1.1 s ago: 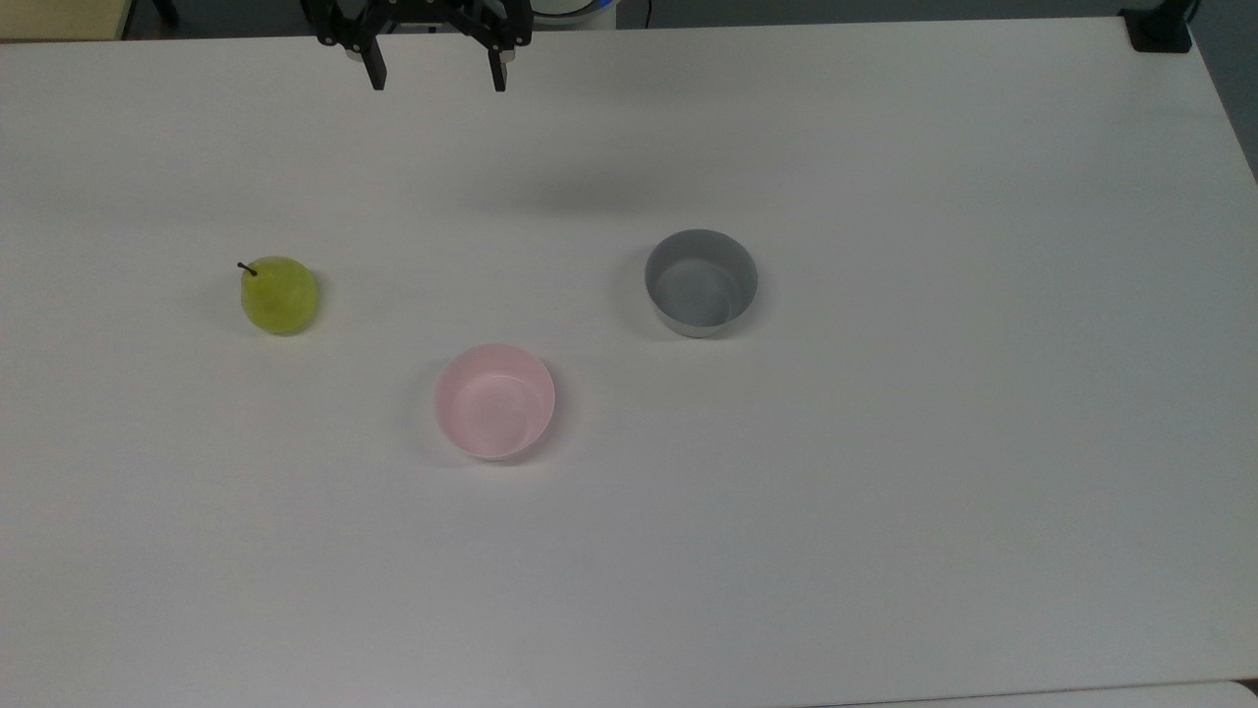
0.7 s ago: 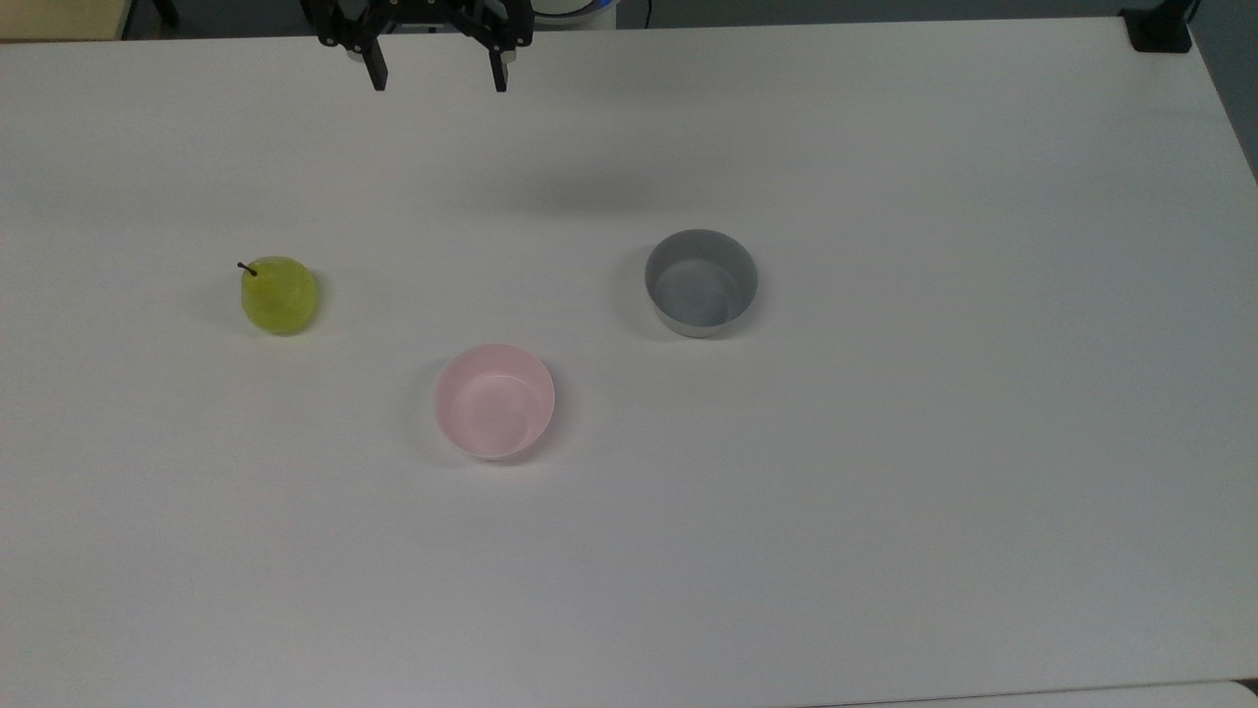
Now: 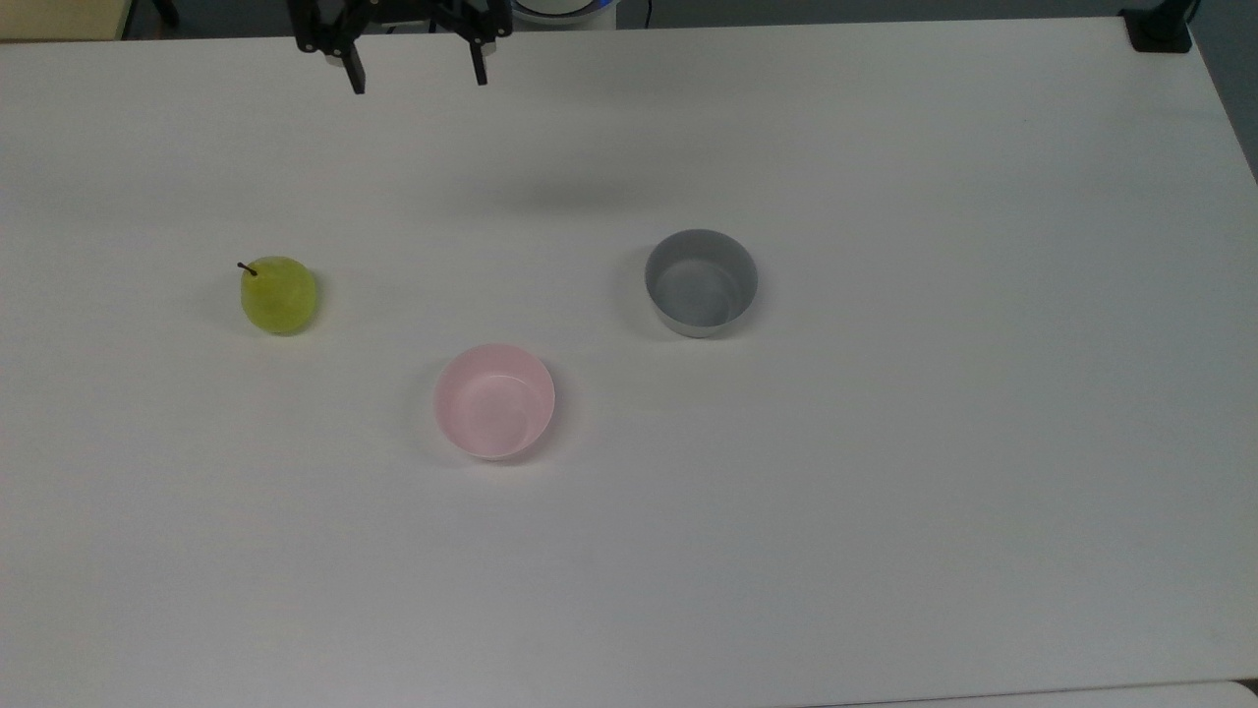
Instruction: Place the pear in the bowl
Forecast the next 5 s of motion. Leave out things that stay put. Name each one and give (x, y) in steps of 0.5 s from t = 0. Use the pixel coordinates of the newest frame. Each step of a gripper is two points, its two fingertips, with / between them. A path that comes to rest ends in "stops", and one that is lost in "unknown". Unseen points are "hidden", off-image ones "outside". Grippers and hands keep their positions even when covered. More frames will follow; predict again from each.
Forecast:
green pear: (279, 295) (279, 295) (279, 295) (279, 295) (279, 295) (279, 296) (277, 299) (250, 268) (255, 237) (338, 253) (415, 305)
black robot gripper: (360, 92)/(482, 83) (292, 92)/(415, 76) (211, 131)/(327, 118) (196, 209)/(302, 202) (210, 261)/(310, 255) (223, 288)/(315, 282) (234, 303)/(309, 299) (206, 277)/(286, 273) (209, 246)/(297, 242) (291, 260)/(381, 257) (367, 313)/(458, 308)

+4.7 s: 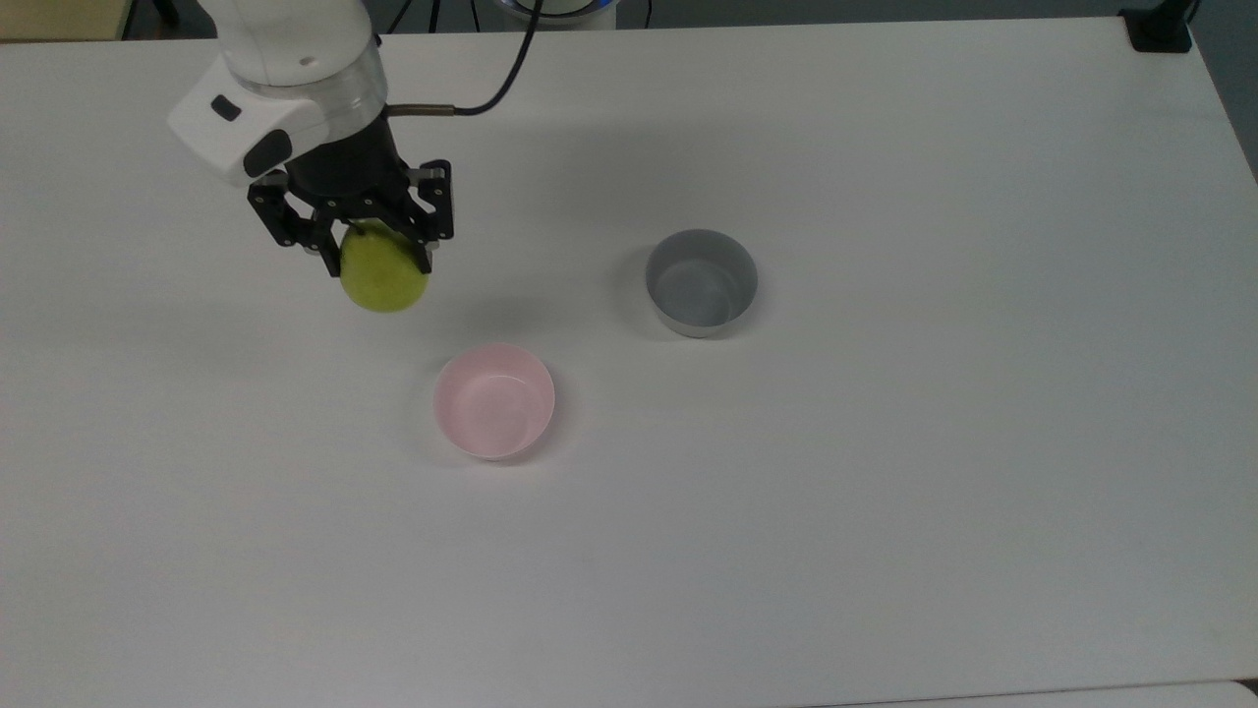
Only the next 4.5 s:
green pear: (383, 267) (434, 329) (471, 377) (485, 397) (490, 406) stops
black robot gripper: (336, 275)/(427, 271) (387, 336)/(477, 331) (429, 385)/(511, 379) (445, 403)/(523, 397) (446, 407)/(530, 401) (435, 397)/(533, 395) (406, 331)/(516, 336) (354, 178)/(474, 189) (339, 66)/(461, 74) (347, 67)/(470, 67)

